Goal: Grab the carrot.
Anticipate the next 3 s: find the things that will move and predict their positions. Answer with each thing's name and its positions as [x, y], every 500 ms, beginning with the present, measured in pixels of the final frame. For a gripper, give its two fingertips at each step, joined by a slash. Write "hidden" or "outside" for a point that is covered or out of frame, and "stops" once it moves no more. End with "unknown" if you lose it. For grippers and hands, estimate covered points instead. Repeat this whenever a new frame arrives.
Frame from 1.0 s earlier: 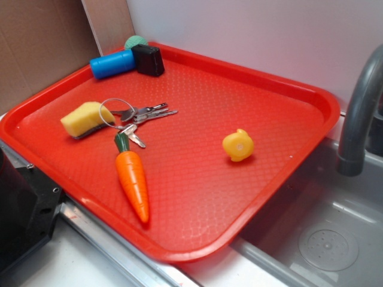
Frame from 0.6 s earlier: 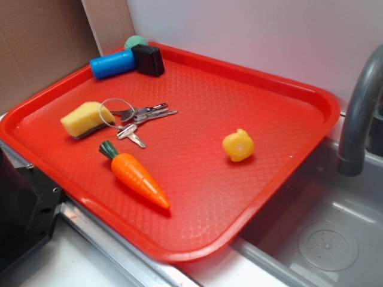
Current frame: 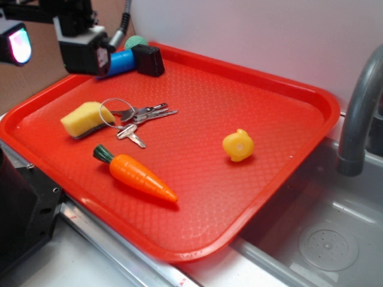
orange toy carrot: [136, 175] [136, 175] [136, 175] [135, 176] [130, 181] [127, 158] [108, 99]
robot's right gripper: [29, 70]/[93, 79] [30, 73]/[93, 81] [71, 136]/[125, 135] [90, 165]/[141, 160] [118, 175]/[167, 173] [124, 162]/[160, 162] [102, 33]/[135, 43]

